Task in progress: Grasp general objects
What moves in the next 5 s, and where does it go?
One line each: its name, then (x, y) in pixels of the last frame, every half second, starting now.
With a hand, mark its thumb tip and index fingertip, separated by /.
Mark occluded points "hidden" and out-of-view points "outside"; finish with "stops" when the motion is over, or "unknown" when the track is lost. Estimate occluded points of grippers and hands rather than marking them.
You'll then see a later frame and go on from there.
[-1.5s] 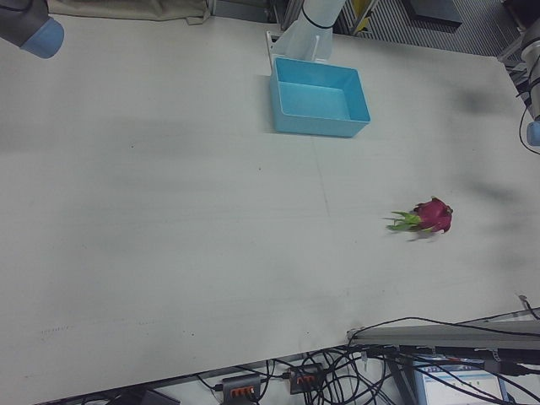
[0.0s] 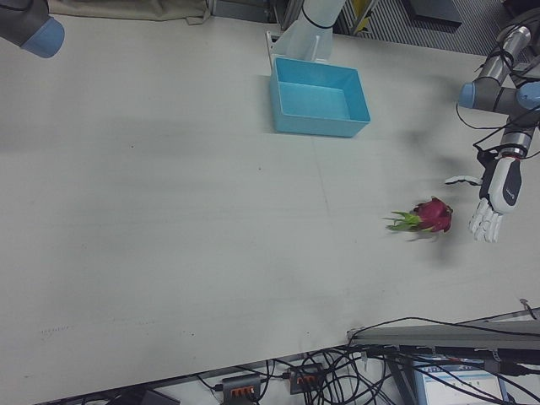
red dragon fruit: (427, 217) (427, 217) (427, 217) (427, 217) (427, 215) (423, 206) (410, 186) (388, 154) (354, 108) (336, 86) (335, 83)
white five-fingered robot hand: (445, 182)/(471, 231) (442, 187)/(466, 238) (437, 191)/(458, 243) (430, 190)/(447, 242) (424, 190)/(438, 238) (422, 185)/(430, 223) (420, 169)/(416, 207) (405, 140)/(389, 176) (375, 98)/(350, 132) (355, 78)/(330, 109) (352, 73)/(330, 104)

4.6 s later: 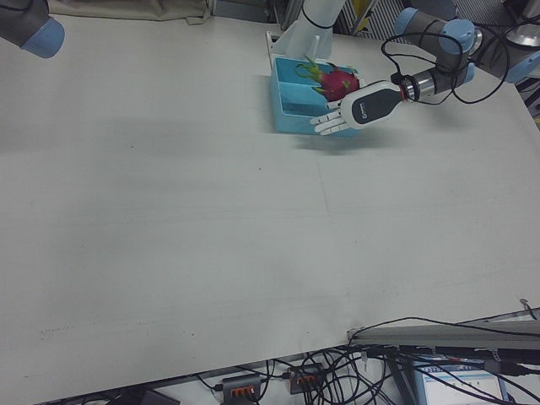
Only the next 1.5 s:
red dragon fruit: (333, 83) (335, 83) (327, 92) (317, 101)
white five-fingered robot hand: (352, 76)/(327, 105) (352, 73)/(330, 104) (355, 69)/(323, 105) (359, 65)/(313, 106)

